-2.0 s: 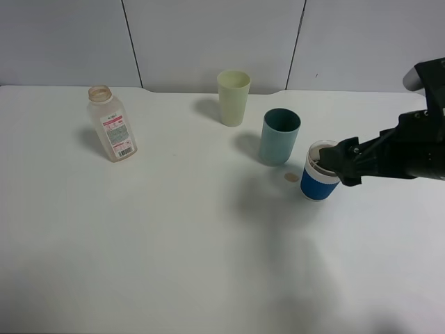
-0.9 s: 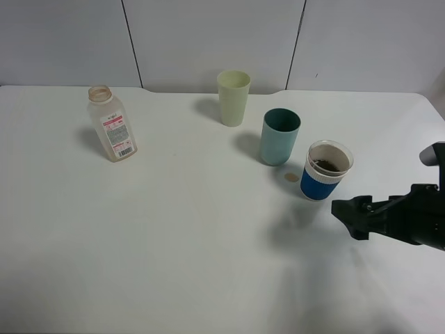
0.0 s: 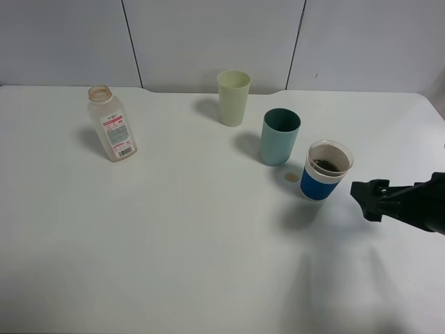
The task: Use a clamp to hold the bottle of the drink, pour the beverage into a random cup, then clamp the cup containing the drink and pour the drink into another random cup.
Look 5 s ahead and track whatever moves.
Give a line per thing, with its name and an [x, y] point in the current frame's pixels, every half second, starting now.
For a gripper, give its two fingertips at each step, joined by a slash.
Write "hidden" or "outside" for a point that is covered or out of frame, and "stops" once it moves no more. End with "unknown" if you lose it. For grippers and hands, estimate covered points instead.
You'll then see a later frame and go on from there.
paper cup with blue sleeve: [325, 170] [325, 170] [325, 170] [325, 170] [325, 170] [325, 170] [324, 170] [316, 168] [314, 168] [326, 163] [363, 142]
black robot gripper: [351, 190]/[357, 184] [345, 189]/[351, 183] [332, 196]/[340, 191] [316, 205]/[340, 197] [301, 204]/[346, 190] [292, 194]/[339, 177] [285, 187]/[333, 169] [289, 183]/[327, 171] [290, 182]/[326, 171] [299, 180]/[335, 168] [329, 157]/[368, 149]

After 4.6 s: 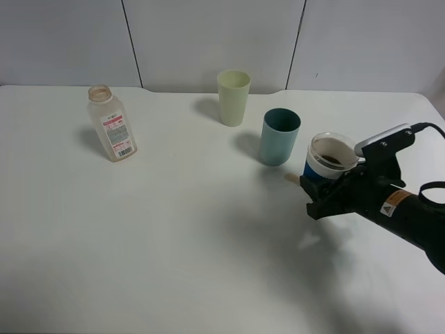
paper cup with blue sleeve: [327, 163] [368, 139] [374, 118] [386, 94] [389, 77] [363, 76] [344, 73] [334, 73] [328, 77] stops
black robot gripper: [300, 180]/[337, 168] [332, 154]/[372, 146] [335, 134]/[373, 128] [350, 111]/[386, 105] [358, 94]/[392, 88] [339, 93]/[374, 87] [324, 90]/[359, 83] [314, 91]/[349, 82] [306, 100]/[342, 82] [310, 106]/[343, 76] [313, 108]/[343, 71]

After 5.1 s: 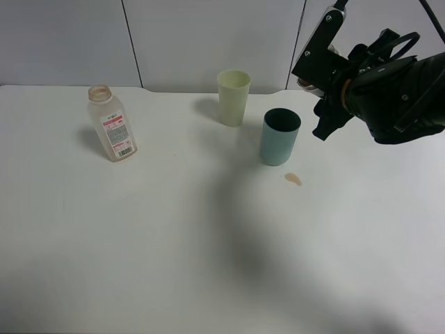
paper cup with blue sleeve: [330, 77] [330, 77] [330, 76] [331, 75] [331, 76] [332, 77] [333, 79] [334, 78] [336, 75] [328, 73] [277, 72]
black robot gripper: [314, 109]/[343, 70] [317, 111]/[341, 67] [321, 110]/[341, 63] [326, 111]/[340, 59] [328, 111]/[340, 58] [333, 112]/[341, 57] [338, 113]/[342, 56] [331, 105]/[346, 62] [320, 95]/[349, 71] [301, 88]/[343, 79] [250, 92]/[293, 81]

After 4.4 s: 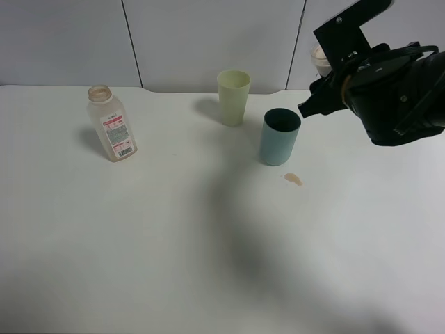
paper cup with blue sleeve: [338, 74] [287, 72] [236, 70] [186, 68] [181, 108] [178, 150] [175, 179] [176, 192] [176, 193] stops
black robot gripper: [311, 87]/[353, 79] [260, 91]/[303, 80] [209, 95]/[253, 82] [158, 99]/[204, 83] [158, 137]/[199, 120] [159, 175]/[197, 159] [159, 202]/[194, 185] [162, 214]/[195, 198] [162, 215]/[195, 199] [161, 217]/[195, 201] [158, 222]/[201, 199]

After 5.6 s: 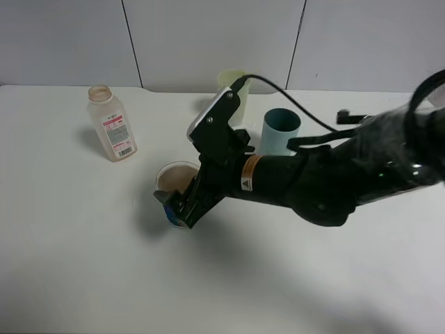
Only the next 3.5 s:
black robot gripper: [154, 194]/[206, 169] [211, 119]/[252, 101] [259, 56]/[291, 43] outside outside outside outside outside

